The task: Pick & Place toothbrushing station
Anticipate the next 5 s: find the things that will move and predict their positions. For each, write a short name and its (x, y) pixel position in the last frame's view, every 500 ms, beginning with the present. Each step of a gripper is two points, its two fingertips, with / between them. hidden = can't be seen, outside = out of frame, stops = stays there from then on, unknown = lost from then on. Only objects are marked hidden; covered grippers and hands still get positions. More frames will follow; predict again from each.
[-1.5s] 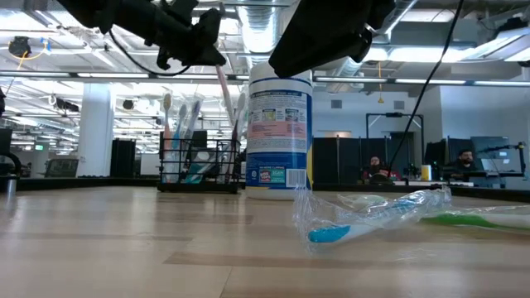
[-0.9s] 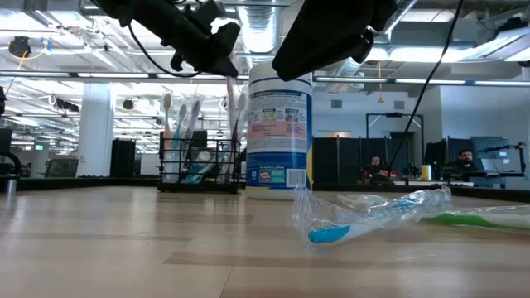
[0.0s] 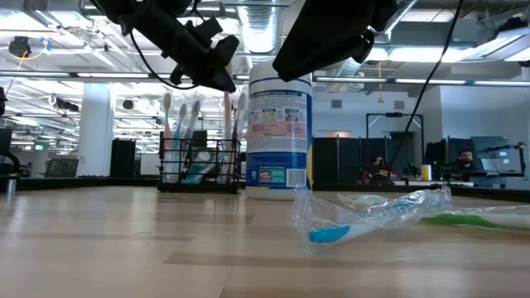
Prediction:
wrapped pink toothbrush: (228, 113) (228, 121) (228, 129) (229, 137) stops
robot's left gripper: (232, 90)/(232, 89) (234, 107)/(235, 107) (234, 120)/(236, 120) (234, 118)/(240, 117) (231, 100)/(240, 97) (238, 71)/(245, 64) (238, 57)/(241, 46) (236, 34)/(237, 19) (242, 46)/(244, 32) (248, 50)/(250, 36) (248, 49)/(251, 35)
robot's right gripper: (277, 71)/(281, 78) (280, 74)/(283, 80) (280, 74)/(283, 81) (280, 74)/(283, 81) (281, 75)/(284, 81) (284, 75)/(288, 82) (336, 91)/(334, 98) (465, 137)/(451, 143) outside/(514, 177) outside outside

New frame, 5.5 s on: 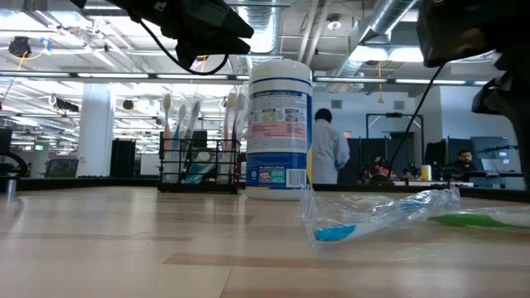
wrapped green toothbrush: (485, 219) (485, 219) (485, 219) (485, 219) (488, 218) (454, 177) (406, 98) (359, 38) hidden hidden hidden
wrapped blue toothbrush: (382, 219) (382, 219) (382, 219) (382, 219) (383, 217) (356, 196) (294, 198) (252, 223) (245, 228) stops
robot's left gripper: (248, 49)/(251, 35) (248, 49)/(251, 35) (248, 49)/(251, 35) (248, 49)/(251, 35) (248, 49)/(251, 35) (248, 49)/(251, 35) (248, 49)/(251, 35) (249, 46)/(252, 33) outside outside outside
robot's right gripper: outside outside/(526, 208) outside outside outside (526, 185)/(526, 185) (428, 87)/(428, 87) (386, 33)/(386, 33) outside outside outside

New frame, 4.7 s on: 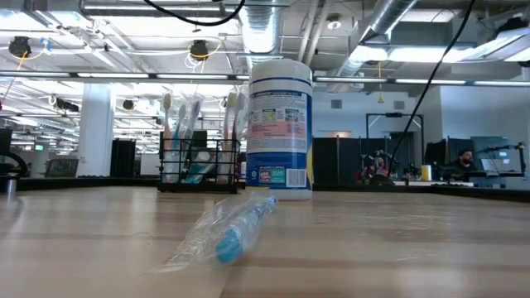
wrapped green toothbrush: hidden hidden hidden hidden (255, 8) (225, 38) (193, 62) (183, 78) (178, 86) (174, 104) (171, 121)
robot's left gripper: outside outside outside outside outside outside (191, 30)/(192, 30) (185, 51)/(185, 51) (182, 61)/(182, 61) (179, 69)/(179, 69) (173, 95)/(173, 95)

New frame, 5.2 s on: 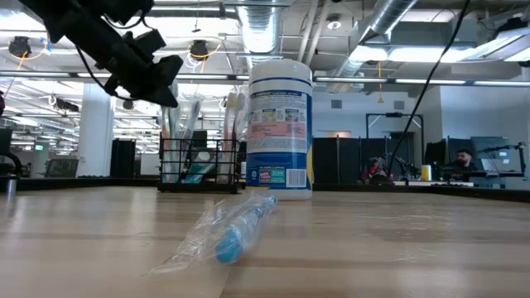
wrapped blue toothbrush: (245, 228) (245, 228) (245, 228) (245, 228) (245, 228) (245, 228) (245, 228) (245, 228) (245, 228) (251, 226) (282, 220)
robot's left gripper: (175, 104)/(175, 104) (173, 117)/(174, 116) (172, 116)/(178, 115) (172, 105)/(182, 103) (170, 82)/(178, 77) (170, 56)/(174, 45) (168, 32)/(167, 15) (176, 50)/(175, 32) (180, 55)/(179, 36) (181, 51)/(180, 32) (181, 51)/(180, 32)
robot's right gripper: (332, 1)/(332, 1) (331, 2)/(331, 2) (331, 3)/(331, 3) (331, 3)/(331, 3) (331, 3)/(331, 3) (319, 7)/(319, 7) (276, 99)/(276, 99) (272, 146)/(282, 162) (261, 192)/(283, 213) (246, 206)/(271, 229) (225, 232)/(244, 243)

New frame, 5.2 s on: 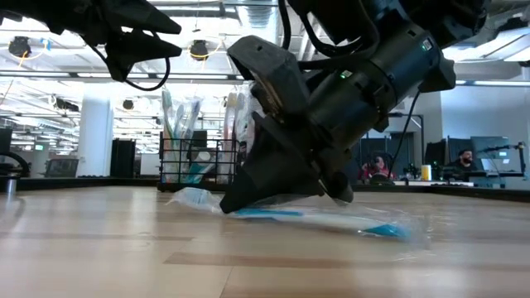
wrapped blue toothbrush: (295, 217) (294, 151) (294, 86) (289, 25) (277, 2) (269, 1) (264, 0) (261, 0) (260, 0) (260, 0) (256, 3)
robot's left gripper: (181, 51)/(180, 32) (181, 51)/(180, 32) (181, 50)/(180, 31) (184, 41)/(182, 22) (197, 7)/outside outside outside outside outside outside outside
robot's right gripper: (239, 243)/(242, 245) (218, 210)/(218, 210) (248, 78)/(248, 78) (249, 4)/(249, 4) outside outside outside outside outside stops

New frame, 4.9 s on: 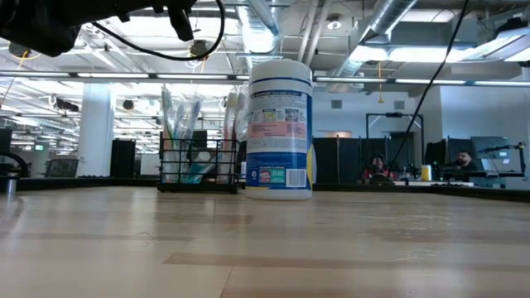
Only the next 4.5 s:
wrapped blue toothbrush: (258, 2) (248, 7) (219, 35) (216, 53) (218, 76) (219, 89) (226, 86) (227, 100) (227, 115) (228, 123)
robot's left gripper: outside outside (218, 4)/(218, 3) (218, 38)/(218, 37) (220, 66)/(220, 66) (221, 77)/(221, 77) (226, 75)/(227, 74) (229, 96)/(230, 96) (230, 99)/(231, 99) (231, 121)/(232, 121)

